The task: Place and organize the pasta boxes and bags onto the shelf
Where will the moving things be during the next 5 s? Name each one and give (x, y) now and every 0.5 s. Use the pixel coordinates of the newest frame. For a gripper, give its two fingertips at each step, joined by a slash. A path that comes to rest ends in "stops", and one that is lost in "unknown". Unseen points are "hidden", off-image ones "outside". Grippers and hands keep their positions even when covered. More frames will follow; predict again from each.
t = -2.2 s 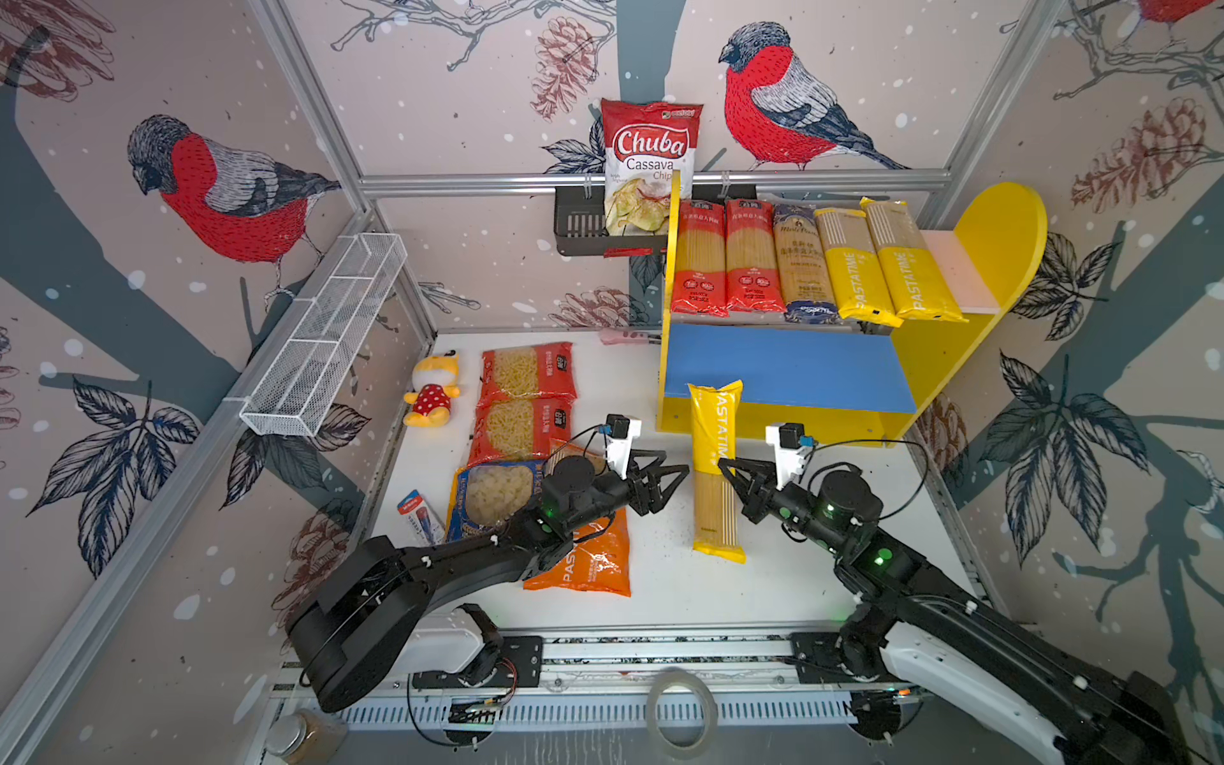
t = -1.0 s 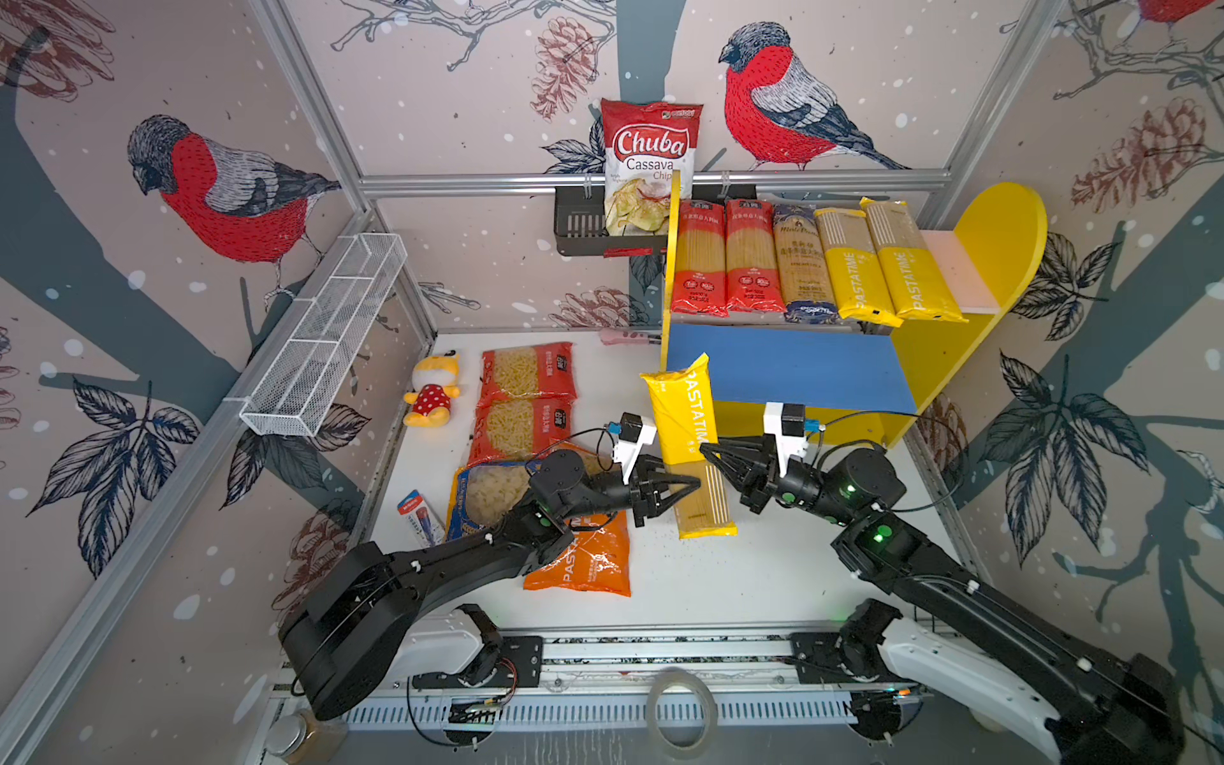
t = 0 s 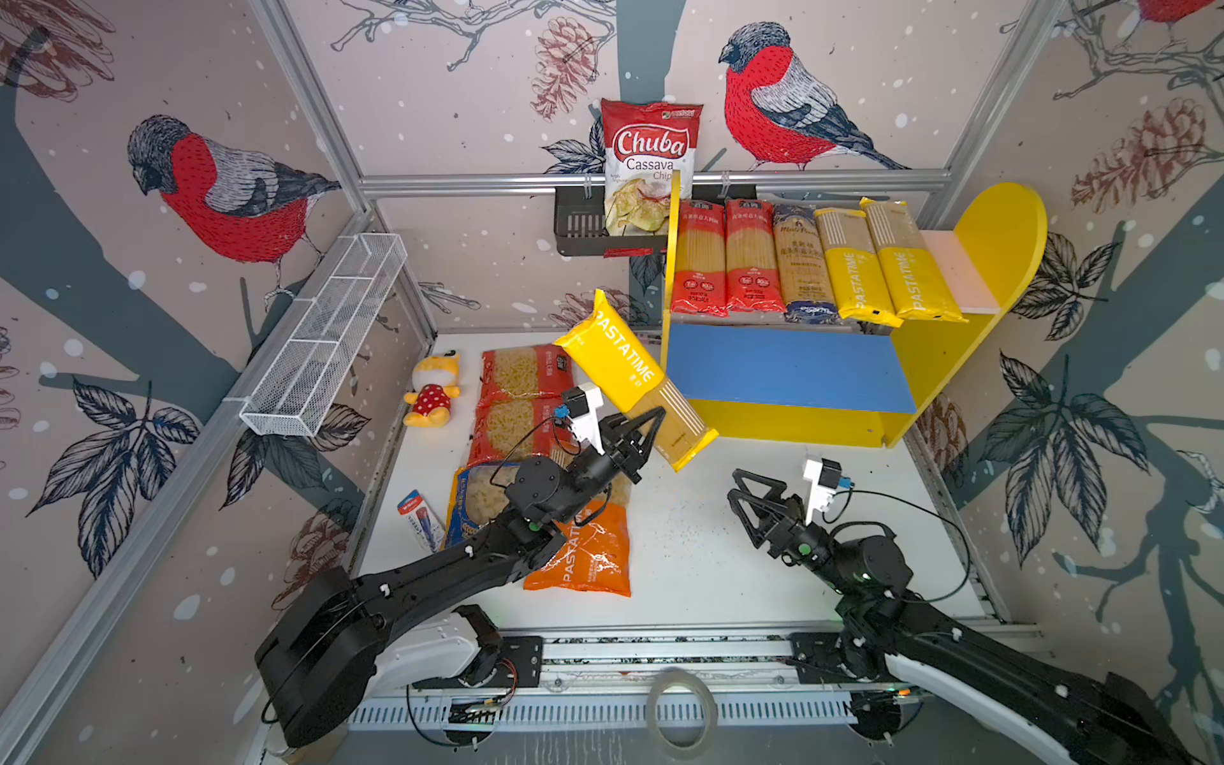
yellow spaghetti bag: (637, 381) (656, 385) (666, 388) (684, 371) (797, 287) (910, 203) (958, 251) (964, 258) stops
robot's left gripper: (657, 405)/(663, 409) (684, 409)/(689, 414) (688, 411)/(692, 415) (680, 407)/(693, 420) (672, 426)/(688, 444) (672, 436)/(690, 451) (669, 441)/(688, 456) (667, 442)/(686, 456) (669, 442)/(689, 455) (672, 442)/(694, 455) (640, 435)/(669, 441)
robot's right gripper: (731, 491)/(735, 473) (728, 469)/(728, 454) (719, 448)/(717, 443) (723, 445)/(721, 442) (795, 386)/(793, 382) (937, 271)/(937, 275) (982, 280)/(981, 287) (994, 292)/(992, 299) (1002, 287)/(986, 318) (952, 332)/(939, 363) (764, 421)/(773, 444)

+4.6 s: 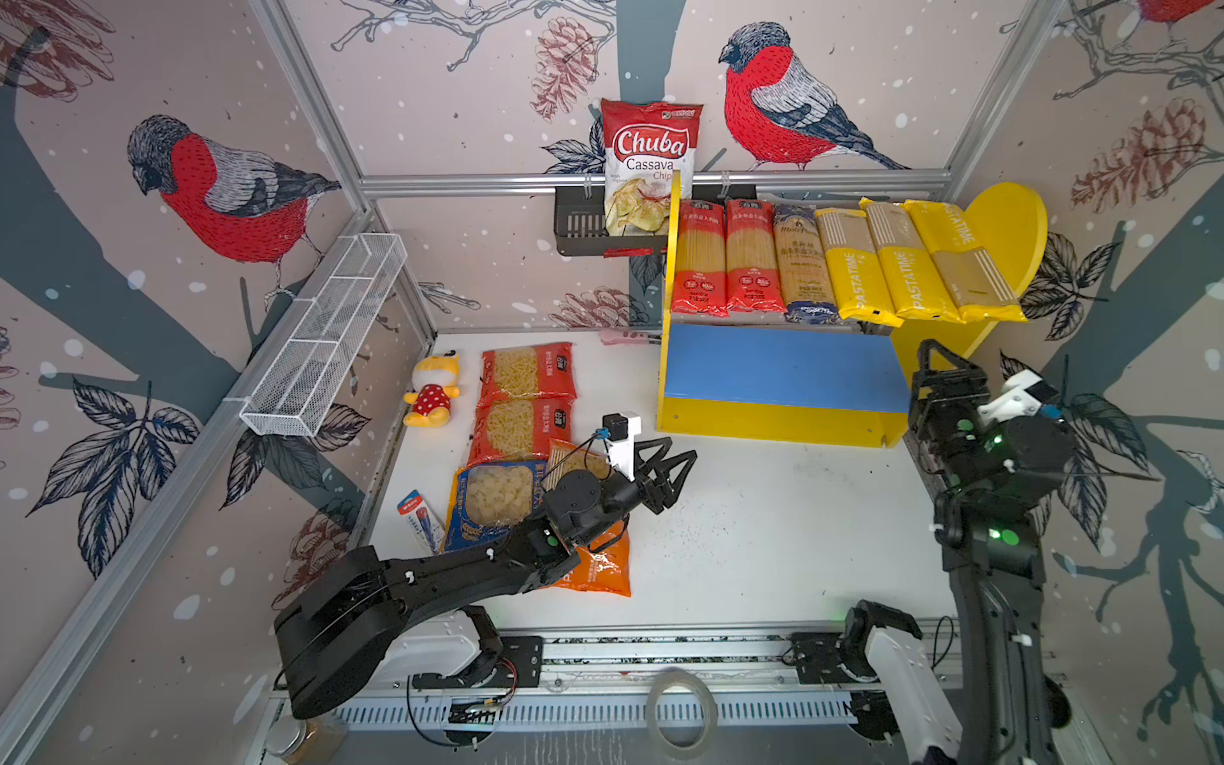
orange pasta bag: (583, 520) (583, 520) (583, 520) (583, 520) (604, 517) (641, 514) (643, 512) (643, 511) (655, 508) (667, 505) (667, 505)
robot's left gripper: (672, 440)/(695, 453) (623, 440)/(652, 443) (546, 472)/(575, 463) (548, 488)/(575, 479) (581, 490)/(608, 483) (622, 476)/(647, 471) (607, 467)/(633, 464) (609, 504)/(632, 502) (647, 498)/(670, 499) (632, 491)/(654, 491) (625, 510)/(647, 509)
robot's right gripper: (927, 341)/(918, 371) (741, 436)/(753, 458) (651, 474)/(672, 487) (606, 496)/(628, 506) (633, 489)/(639, 494) (674, 476)/(681, 482) (693, 472)/(713, 486) (671, 498)/(692, 509) (688, 488)/(704, 499) (688, 485)/(711, 498) (693, 494)/(717, 507)

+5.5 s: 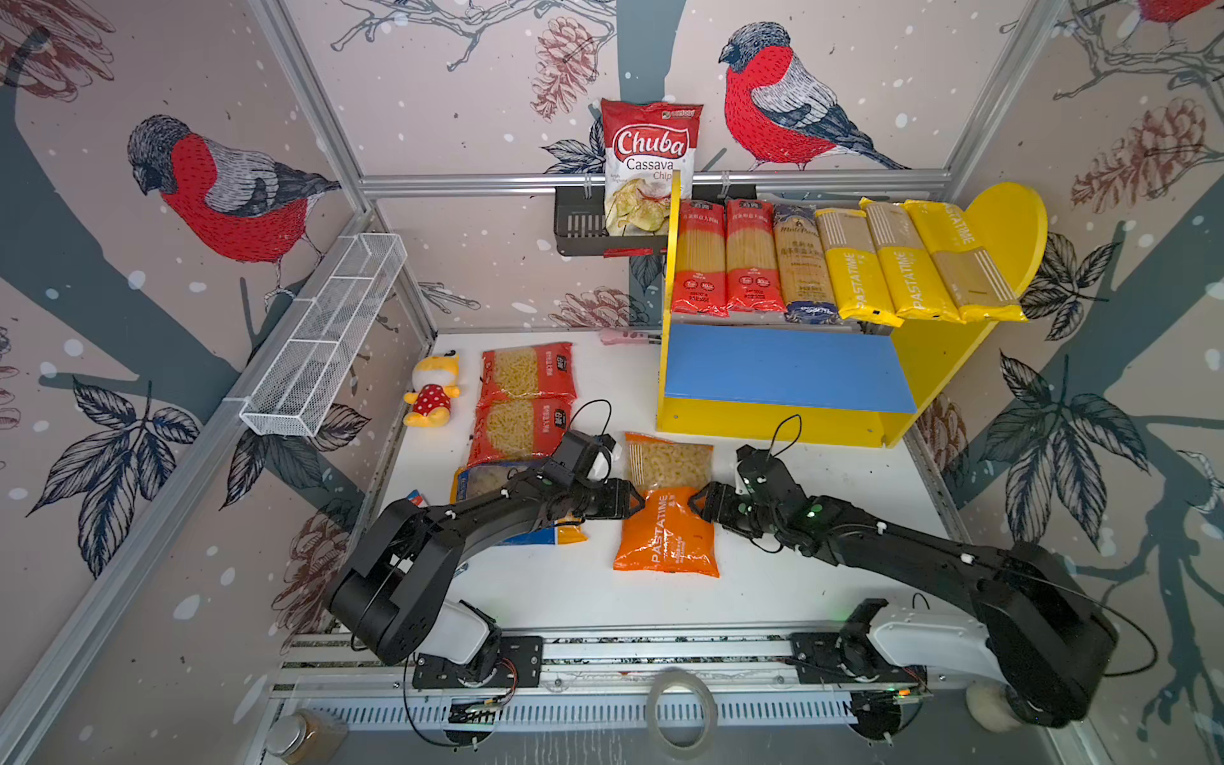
orange pasta bag: (667, 505) (671, 503) (672, 502) (679, 501) (690, 487) (710, 445) (726, 400) (733, 382) (721, 363) (714, 360) (711, 361)
robot's left gripper: (622, 506)/(644, 505) (638, 514)/(659, 512) (644, 506)/(668, 505) (656, 501)/(661, 501) (671, 474)/(671, 474) (691, 431)/(691, 431) (706, 381)/(706, 382) (690, 368)/(696, 371) (668, 383)/(681, 388) (657, 396)/(669, 401) (656, 407)/(669, 412)
robot's right gripper: (689, 501)/(715, 512) (695, 510)/(715, 520) (688, 511)/(702, 518) (693, 502)/(697, 504) (708, 482)/(710, 482) (733, 440)/(736, 439) (748, 391)/(751, 391) (749, 377)/(751, 377) (740, 358)/(742, 359) (721, 368)/(737, 377) (722, 392)/(737, 409)

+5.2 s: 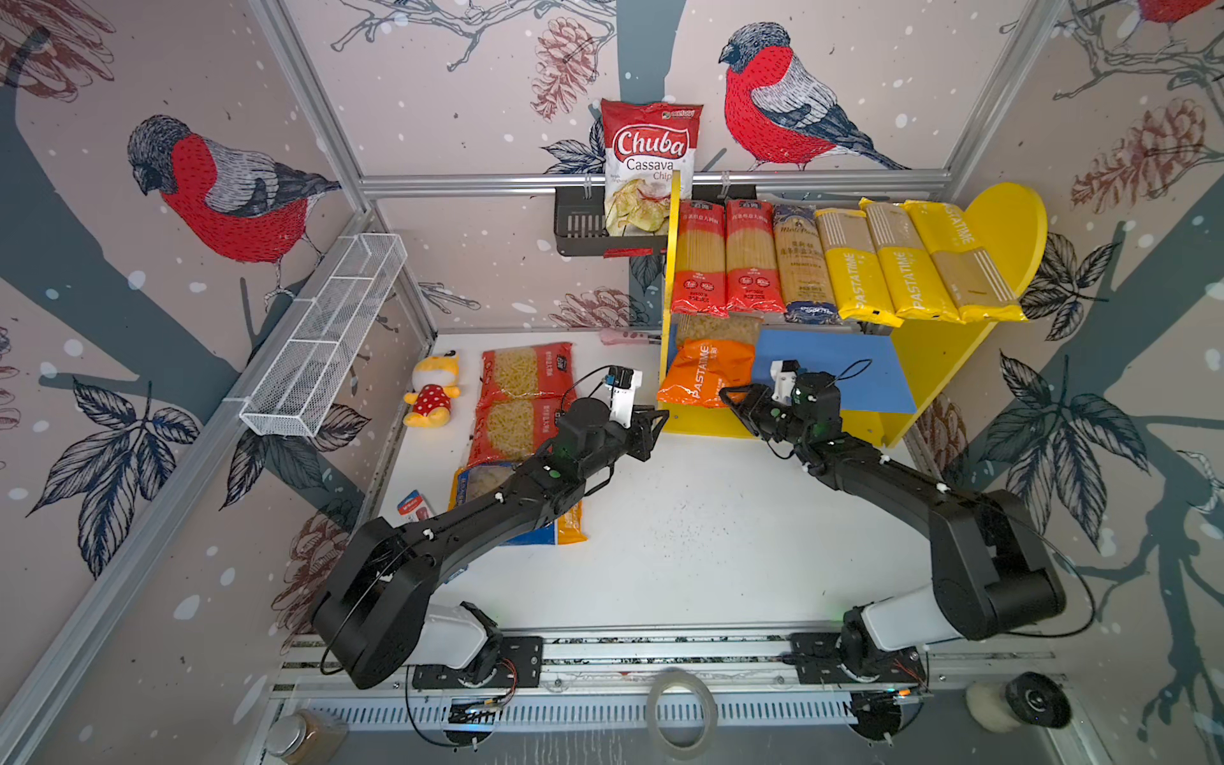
red macaroni bag: (520, 428) (520, 428) (520, 428) (520, 428) (520, 428) (520, 428) (521, 429) (523, 431) (535, 435) (581, 438) (607, 458)
robot's left gripper: (655, 408)/(667, 413) (651, 409)/(663, 413) (650, 409)/(663, 413) (647, 406)/(661, 411) (645, 408)/(658, 412) (596, 389)/(621, 392) (552, 427)/(577, 424) (549, 436)/(568, 436) (562, 433)/(564, 433) (594, 439)/(596, 439) (653, 455)/(666, 456)
robot's right gripper: (722, 390)/(729, 400) (727, 382)/(729, 385) (725, 383)/(728, 386) (730, 390)/(733, 393) (722, 387)/(729, 394) (737, 410)/(750, 423) (705, 457)/(722, 469) (695, 454)/(712, 467) (693, 452)/(710, 465) (686, 454)/(703, 467) (696, 463)/(715, 476)

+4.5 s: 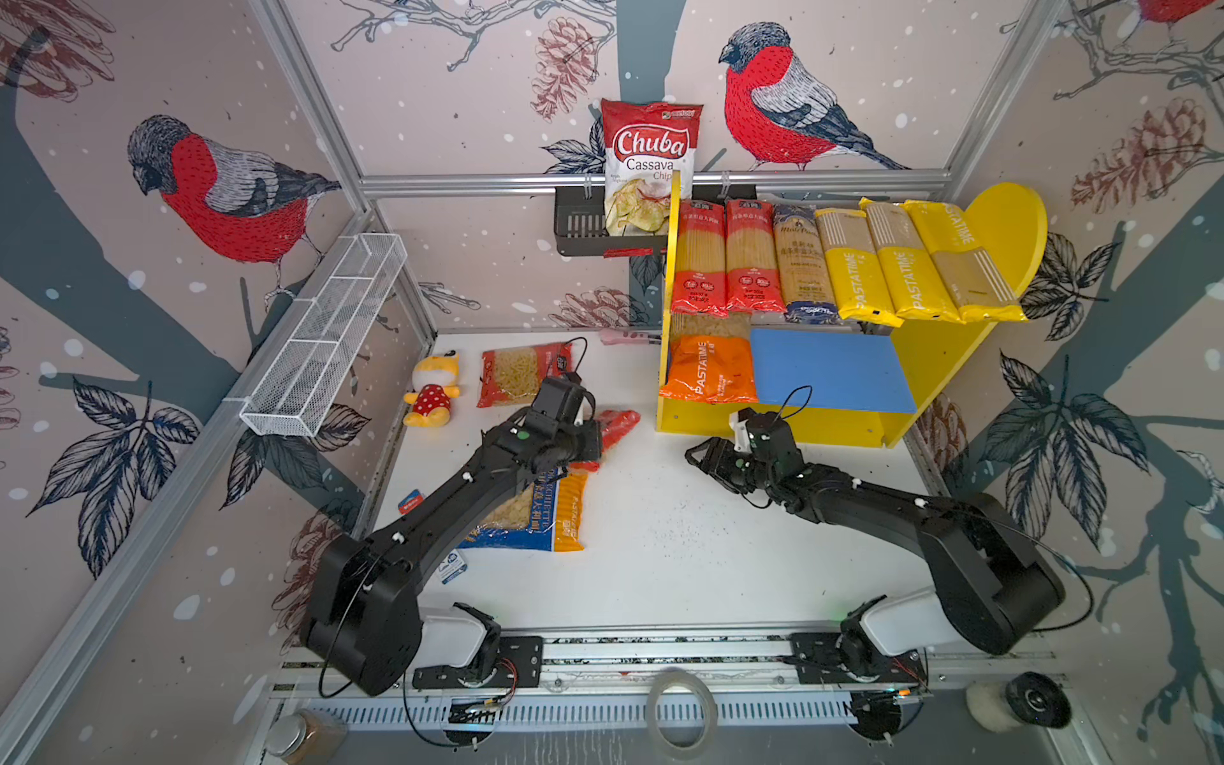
red macaroni bag: (581, 438) (607, 458) (632, 478) (651, 482) (663, 476) (660, 476) (672, 476) (704, 479) (716, 480) (718, 484) (722, 507)
robot's left gripper: (594, 439)/(596, 439) (653, 455)/(666, 456) (580, 448)/(605, 445) (591, 470)/(612, 467) (636, 500)/(655, 503) (618, 471)/(638, 473) (612, 460)/(633, 462) (615, 459)/(637, 459) (643, 471)/(665, 471) stops
robot's right gripper: (686, 454)/(703, 467) (696, 463)/(715, 476) (674, 512)/(700, 524) (671, 497)/(688, 506) (696, 470)/(719, 480) (690, 502)/(716, 513) (693, 500)/(700, 503) (748, 474)/(773, 481) (716, 505)/(741, 526) (715, 513)/(720, 517) (740, 535)/(751, 542)

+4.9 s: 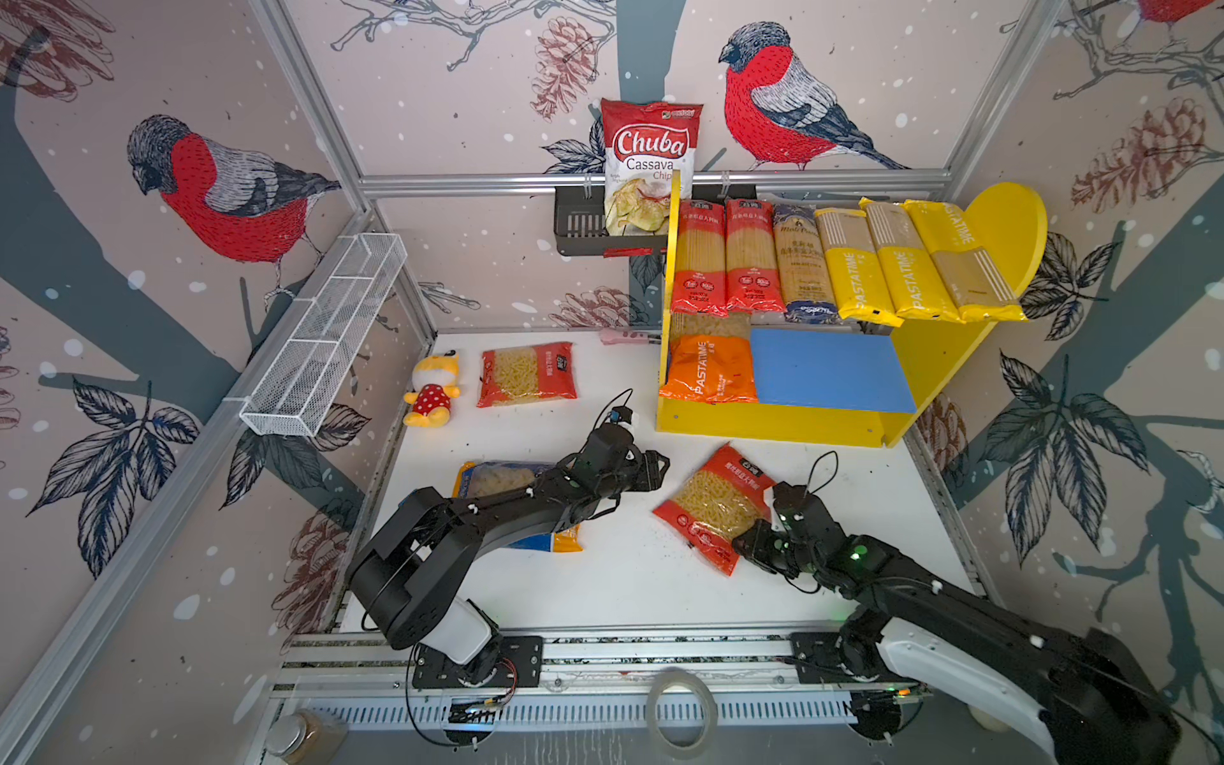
red macaroni bag: (721, 507) (725, 509) (744, 513) (744, 512) (744, 511) (745, 511) (750, 508) (765, 491) (787, 455) (798, 402) (798, 375)
robot's left gripper: (645, 464)/(668, 463) (674, 488)/(696, 491) (708, 523)/(729, 532) (685, 503)/(706, 507) (692, 502)/(713, 503) (712, 502)/(722, 503) (723, 495)/(728, 496) (746, 484)/(750, 486) (770, 447)/(774, 451) (777, 380)/(782, 383) (770, 354)/(775, 354)
robot's right gripper: (733, 542)/(738, 545) (762, 510)/(784, 531) (754, 493)/(777, 513) (768, 493)/(794, 514) (764, 494)/(789, 513) (760, 501)/(774, 512) (767, 497)/(772, 500) (782, 484)/(784, 485) (808, 446)/(810, 447) (834, 389)/(835, 391) (829, 372)/(846, 392)

